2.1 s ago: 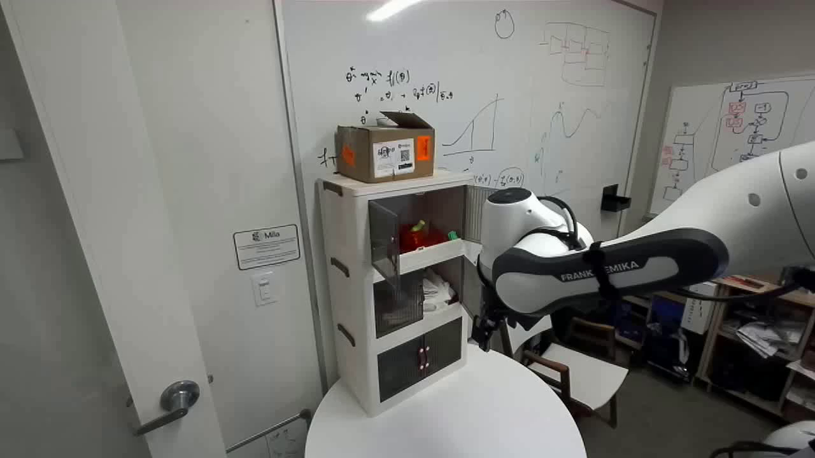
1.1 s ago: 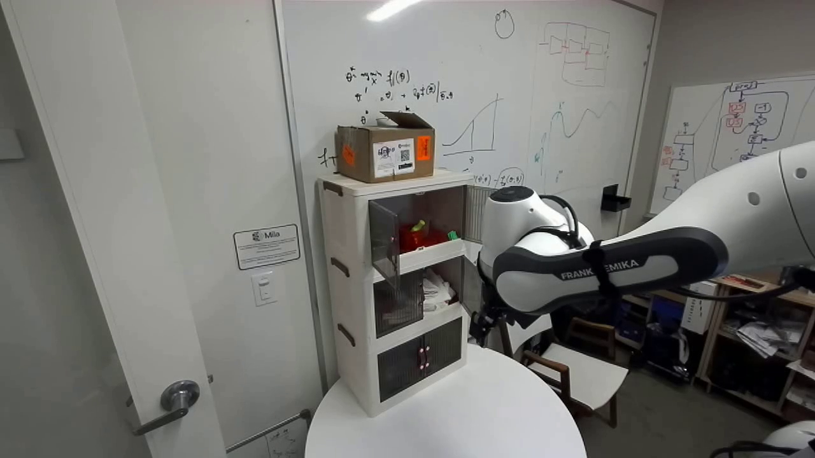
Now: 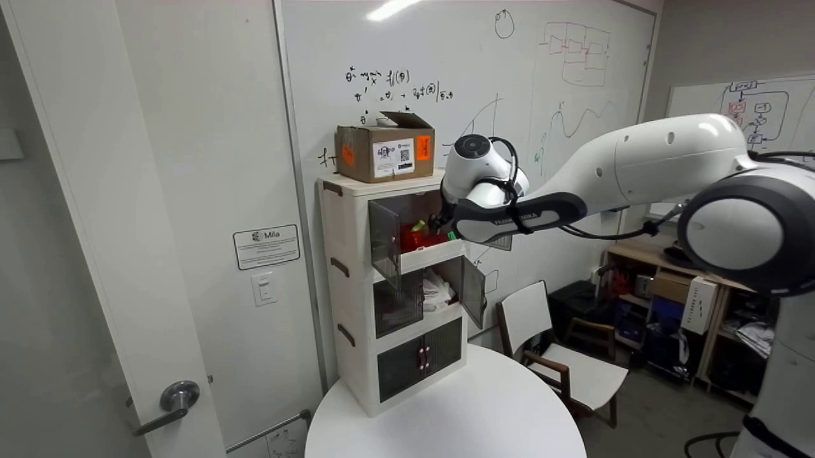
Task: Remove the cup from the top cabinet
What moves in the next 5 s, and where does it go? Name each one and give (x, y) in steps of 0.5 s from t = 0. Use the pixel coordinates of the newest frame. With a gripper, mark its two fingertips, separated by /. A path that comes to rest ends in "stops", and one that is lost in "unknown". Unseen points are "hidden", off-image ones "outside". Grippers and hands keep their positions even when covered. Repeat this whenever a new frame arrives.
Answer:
gripper: (463, 219)/(438, 230) (446, 223)/(421, 232) (440, 227)/(416, 234) (439, 228)/(415, 236) (445, 229)/(421, 236) (448, 232)/(423, 235) (443, 239)/(418, 242) (441, 238)/(416, 240) (435, 239)/(410, 242) (428, 239)/(408, 241) (419, 238)/(413, 238)

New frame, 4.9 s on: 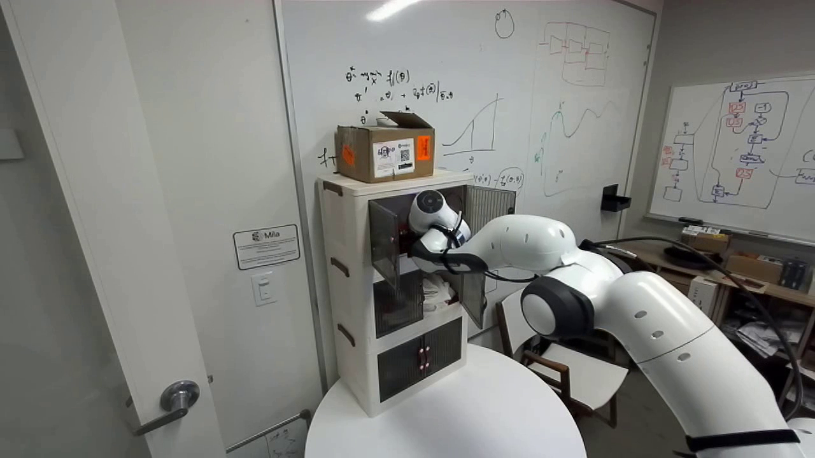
red cup with green item: (414, 238) (414, 238) (414, 235) (415, 230) (420, 232) (431, 239) (446, 255) (453, 293) hidden hidden hidden
gripper: (420, 238)/(413, 239) (419, 237)/(416, 237) (419, 231)/(415, 231) (422, 225)/(418, 226) (432, 224)/(428, 225) (440, 229)/(436, 230) (457, 253)/(453, 254) (460, 287)/(455, 288) (447, 331)/(442, 332) (430, 353)/(426, 353) (432, 365)/(428, 365)

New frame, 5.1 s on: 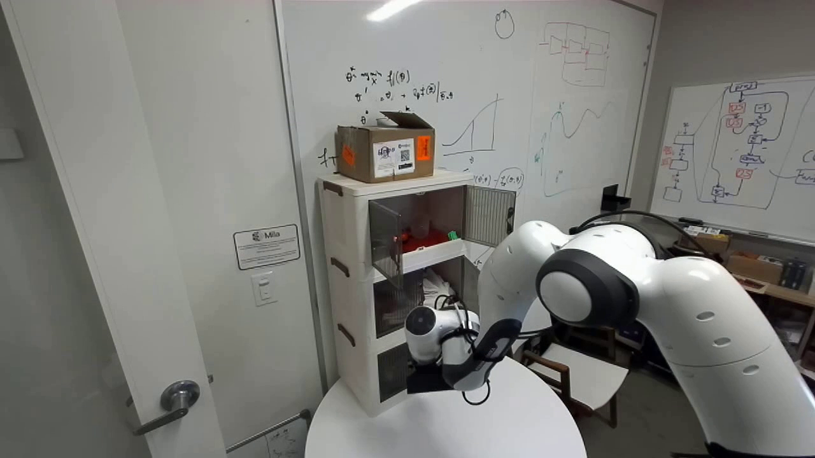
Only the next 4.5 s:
gripper: (433, 371)/(428, 371) (437, 418)/(433, 418) (437, 444)/(432, 444) (435, 443)/(424, 442) (436, 445)/(409, 443) (456, 443)/(425, 447) (469, 392)/(437, 401) (473, 344)/(439, 342) (538, 307)/(501, 310) (546, 284)/(511, 299)

